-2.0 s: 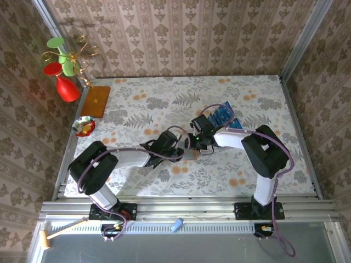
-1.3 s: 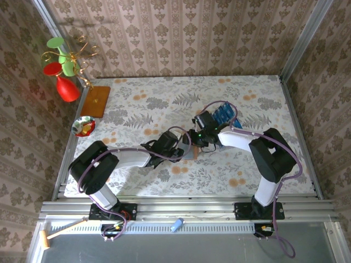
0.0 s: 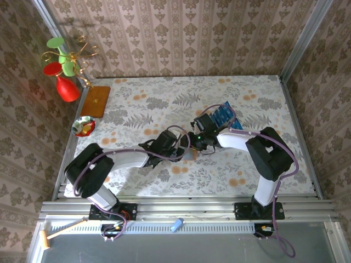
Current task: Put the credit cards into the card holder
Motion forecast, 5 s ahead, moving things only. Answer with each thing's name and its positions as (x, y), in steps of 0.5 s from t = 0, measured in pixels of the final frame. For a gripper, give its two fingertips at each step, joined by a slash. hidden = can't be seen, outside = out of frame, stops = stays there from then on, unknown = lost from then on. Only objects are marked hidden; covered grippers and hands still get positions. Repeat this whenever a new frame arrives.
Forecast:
robot's left gripper: (168, 145)/(180, 151) (157, 136)/(175, 142) (141, 134)/(160, 134) (139, 135)/(157, 134) (139, 135)/(157, 133) (139, 136)/(157, 135) (149, 138)/(166, 140) (147, 144)/(165, 146) (147, 146)/(164, 148) (146, 133)/(165, 135) (142, 134)/(161, 134)
robot's right gripper: (181, 144)/(188, 146) (174, 139)/(182, 141) (164, 142)/(172, 144) (163, 148)/(172, 150) (162, 143)/(172, 145) (170, 130)/(180, 134) (184, 143)/(191, 145) (189, 147)/(196, 149) (189, 146)/(198, 148) (199, 120)/(218, 122) (211, 130)/(224, 130)

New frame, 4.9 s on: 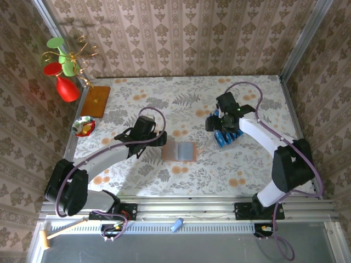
blue credit card: (219, 139) (219, 139) (219, 139) (219, 139) (219, 139) (219, 139) (220, 135) (211, 136) (196, 140) (183, 143) (185, 145)
robot's left gripper: (143, 135)/(162, 135) (142, 134)/(160, 134) (142, 135)/(161, 135) (142, 134)/(161, 134) (142, 134)/(161, 134) (142, 135)/(161, 135) (143, 134)/(162, 135) (145, 136)/(163, 138) (147, 140)/(166, 144) stops
robot's right gripper: (210, 127)/(225, 128) (216, 136)/(224, 134) (218, 136)/(225, 134) (216, 138)/(221, 137) (217, 138)/(220, 137) (218, 137)/(219, 137) (218, 134)/(218, 134) (202, 133)/(202, 133) (185, 140)/(186, 140) (185, 142)/(186, 142) (186, 144)/(186, 144)

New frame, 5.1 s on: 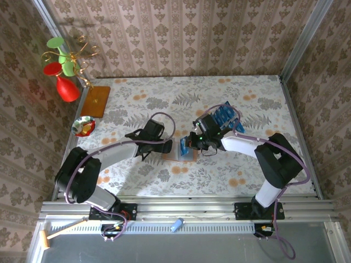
robot's left gripper: (149, 141)/(167, 144) (148, 146)/(166, 150) (147, 148)/(165, 152) (147, 144)/(165, 148) (153, 144)/(171, 148) (150, 148)/(168, 153) (150, 148)/(168, 153) (150, 147)/(167, 151) (147, 149)/(165, 153) stops

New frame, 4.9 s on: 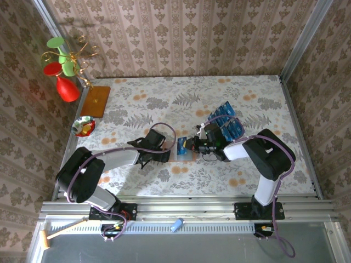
robot's right gripper: (184, 144)/(185, 145) (184, 145)/(185, 146) (183, 147)/(184, 147) (182, 148)/(183, 148) (183, 150)/(183, 150) stops

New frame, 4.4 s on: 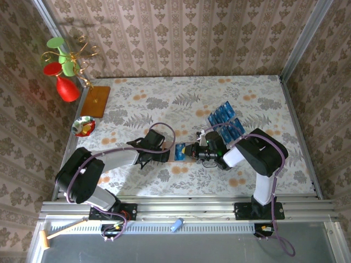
robot's right gripper: (183, 151)/(183, 151) (182, 151)/(182, 151) (181, 151)/(181, 151) (182, 150)/(182, 150) (182, 150)/(182, 150) (180, 150)/(180, 150) (174, 146)/(182, 149) (175, 147)/(187, 149) (172, 151)/(185, 152) (175, 151)/(189, 151) (187, 147)/(191, 147)

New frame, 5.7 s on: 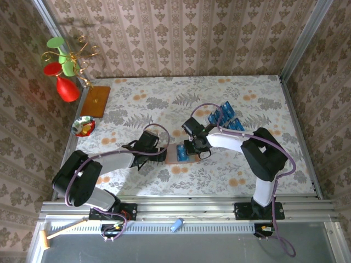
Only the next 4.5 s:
blue credit card: (182, 153) (180, 153) (179, 153) (178, 153) (176, 153) (173, 154) stops
robot's right gripper: (190, 151)/(190, 151) (186, 152)/(187, 152) (186, 151)/(186, 150) (185, 152)/(186, 152) (183, 152)/(183, 152) (180, 152)/(180, 152) (179, 151)/(180, 151) (184, 151)/(185, 151) (178, 149)/(179, 149) (179, 152)/(179, 152)

